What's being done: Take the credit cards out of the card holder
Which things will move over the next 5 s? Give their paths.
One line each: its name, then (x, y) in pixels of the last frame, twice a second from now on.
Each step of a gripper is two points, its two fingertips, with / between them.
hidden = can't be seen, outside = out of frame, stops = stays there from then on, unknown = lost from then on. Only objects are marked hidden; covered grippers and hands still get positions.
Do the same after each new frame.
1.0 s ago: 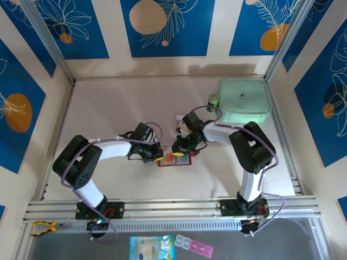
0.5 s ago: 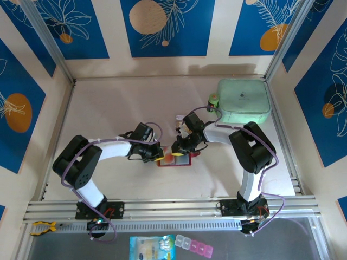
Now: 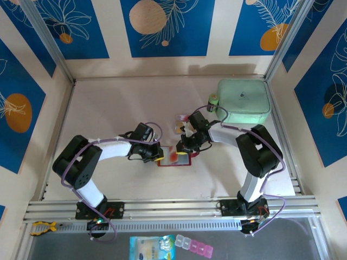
red and white card: (173, 155) (182, 149) (191, 136) (194, 122) (189, 115) (186, 115) (185, 118) stops
robot's left gripper: (163, 158)/(163, 157) (163, 158)/(163, 157) (163, 157)/(163, 157) (162, 157)/(162, 156) (160, 154)/(160, 154) (158, 154)/(158, 154) (157, 154)/(158, 153) (158, 153)/(159, 153) (158, 154)/(158, 154) stops
robot's right gripper: (177, 152)/(178, 152) (186, 147)/(186, 147) (194, 136)/(194, 136) (196, 123)/(196, 123) (192, 111)/(192, 111) (190, 114)/(191, 113) (190, 116)/(190, 115) (186, 121)/(187, 120) (179, 137)/(179, 137) (166, 153)/(170, 154) (162, 155)/(167, 156)

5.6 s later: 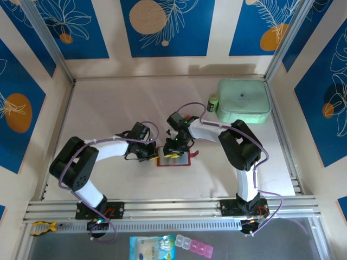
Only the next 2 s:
robot's left gripper: (157, 156)/(157, 156) (144, 146)/(153, 145) (117, 134)/(137, 133) (101, 132)/(120, 134) (98, 123)/(117, 124)
robot's right gripper: (167, 156)/(172, 156) (173, 145)/(187, 145) (201, 131)/(219, 132) (216, 125)/(234, 124) (218, 121)/(236, 120)

